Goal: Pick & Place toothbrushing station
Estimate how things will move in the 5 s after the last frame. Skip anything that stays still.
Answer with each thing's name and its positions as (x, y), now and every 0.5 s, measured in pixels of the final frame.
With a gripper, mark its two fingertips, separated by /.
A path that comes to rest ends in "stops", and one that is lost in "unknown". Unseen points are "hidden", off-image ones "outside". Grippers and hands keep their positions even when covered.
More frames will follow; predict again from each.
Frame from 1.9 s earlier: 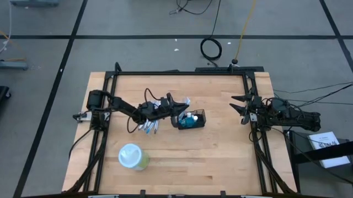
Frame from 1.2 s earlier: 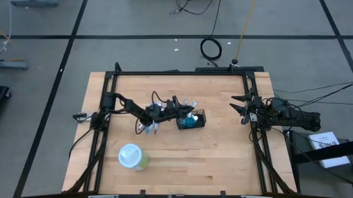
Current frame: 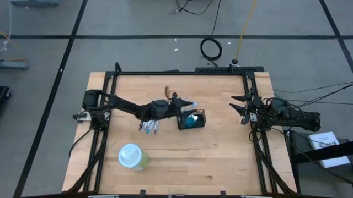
robot's left gripper: (194, 104)/(196, 110) (195, 104)/(198, 111) (196, 107)/(196, 107) (198, 107)/(198, 107) (188, 105)/(188, 105) (183, 107)/(183, 107) (185, 109)/(185, 109) (187, 111)/(187, 111) (184, 104)/(186, 108) (184, 108)/(187, 115) (185, 110)/(188, 117)

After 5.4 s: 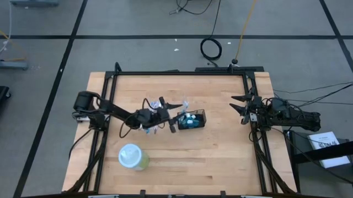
robot's left gripper: (183, 106)/(186, 113) (183, 107)/(185, 114) (172, 101)/(176, 107) (151, 100)/(156, 104) (149, 107)/(155, 109) (148, 103)/(154, 105) (158, 104)/(163, 107) (150, 106)/(154, 108) (140, 115)/(144, 117) (137, 117)/(142, 120) (139, 118)/(141, 118)

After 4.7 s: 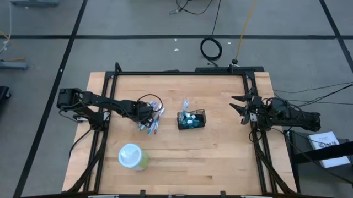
purple toothbrush: (146, 114) (145, 114) (169, 105) (185, 100) (191, 100) (194, 103) (195, 105) (196, 103) (196, 103) (198, 101) (201, 103)
robot's left gripper: (138, 117)/(142, 119) (140, 118)/(141, 119) (155, 107)/(156, 108) (178, 100)/(179, 102) (187, 100)/(187, 102) (196, 106)/(196, 108) (196, 105)/(196, 107) (195, 105)/(195, 107) (195, 104)/(195, 106) (192, 100)/(193, 107) (165, 93)/(167, 106)
robot's right gripper: (230, 103)/(231, 97) (230, 103)/(231, 97) (230, 103)/(231, 97) (230, 103)/(231, 97) (232, 101)/(233, 95) (229, 101)/(229, 95) (209, 100)/(212, 93) (199, 101)/(201, 91) (200, 98)/(201, 94) (202, 96)/(202, 95) (202, 96)/(202, 95)

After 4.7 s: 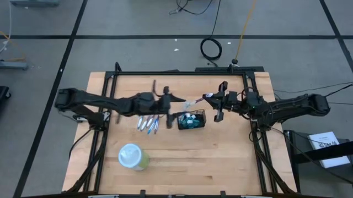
purple toothbrush: (200, 100) (202, 105) (201, 108) (200, 109) (199, 111) (200, 111) (201, 109) (203, 108) (200, 111) (197, 113) (197, 111)
robot's left gripper: (186, 100)/(187, 111) (155, 90)/(159, 103) (146, 91)/(151, 101) stops
robot's right gripper: (203, 95)/(203, 95) (202, 98)/(202, 98) (202, 100)/(202, 100) (201, 104)/(201, 104) (197, 107)/(197, 107) (196, 108)/(197, 107) (196, 108)/(198, 102) (199, 108)/(201, 100) (195, 117)/(196, 109) (195, 110)/(197, 103) (195, 108)/(198, 101)

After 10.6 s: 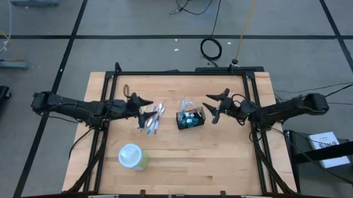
orange and white toothbrush: (154, 116) (154, 116) (154, 116) (154, 116) (152, 116) (159, 114) (171, 112) (183, 109) (185, 109) stops
robot's left gripper: (153, 102)/(157, 111) (159, 110)/(165, 117) (155, 110)/(163, 115) (157, 110)/(161, 113) (159, 113)/(159, 113) (163, 106)/(163, 107) (171, 99)/(171, 99) (190, 108)/(190, 108) (195, 108)/(195, 108) (194, 108)/(195, 108) (193, 107)/(194, 112)
robot's right gripper: (202, 102)/(205, 95) (210, 99)/(214, 93) (210, 99)/(213, 93) (210, 99)/(213, 93) (210, 99)/(213, 93) (210, 99)/(213, 94) (206, 100)/(209, 95) (200, 106)/(202, 98) (193, 110)/(194, 102) (192, 107)/(193, 104) (193, 105)/(194, 105)

